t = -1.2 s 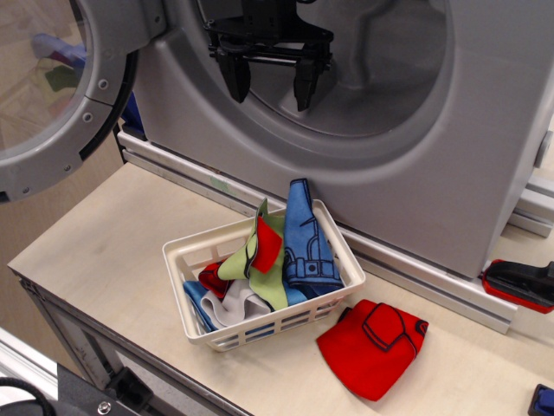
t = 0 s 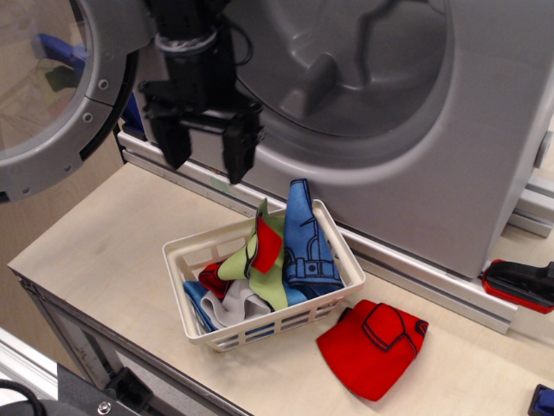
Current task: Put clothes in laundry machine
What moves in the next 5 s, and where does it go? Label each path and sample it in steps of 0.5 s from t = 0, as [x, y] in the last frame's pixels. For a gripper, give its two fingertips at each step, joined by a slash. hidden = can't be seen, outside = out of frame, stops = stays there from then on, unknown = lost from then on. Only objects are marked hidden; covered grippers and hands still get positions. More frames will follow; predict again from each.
light green cloth: [261, 258] [261, 258] [261, 258] [256, 246] [250, 234] [259, 185] [278, 118] [299, 59] [338, 52] [382, 64] [395, 71]
red cloth with black trim: [240, 262] [240, 262] [240, 262] [233, 257] [227, 252] [238, 209] [263, 145] [292, 84] [327, 69] [366, 74] [376, 77]
dark blue jeans-print cloth: [309, 247] [309, 247] [309, 247] [302, 240] [295, 233] [311, 248] [330, 265] stops
light grey cloth: [235, 306] [235, 306] [235, 306] [234, 300] [233, 294] [236, 289] stops
light blue cloth: [251, 302] [251, 302] [251, 302] [255, 297] [260, 292] [261, 285] [261, 280] stops
black robot gripper: [176, 168]/[235, 183] [194, 196]/[262, 191] [216, 247]/[285, 244] [222, 239]/[271, 236] [229, 230]/[258, 228] [238, 183]/[258, 181] [255, 117]/[273, 115] [279, 61]/[294, 63] [316, 50]/[331, 51] [359, 62]/[374, 61] [373, 69]/[393, 66]

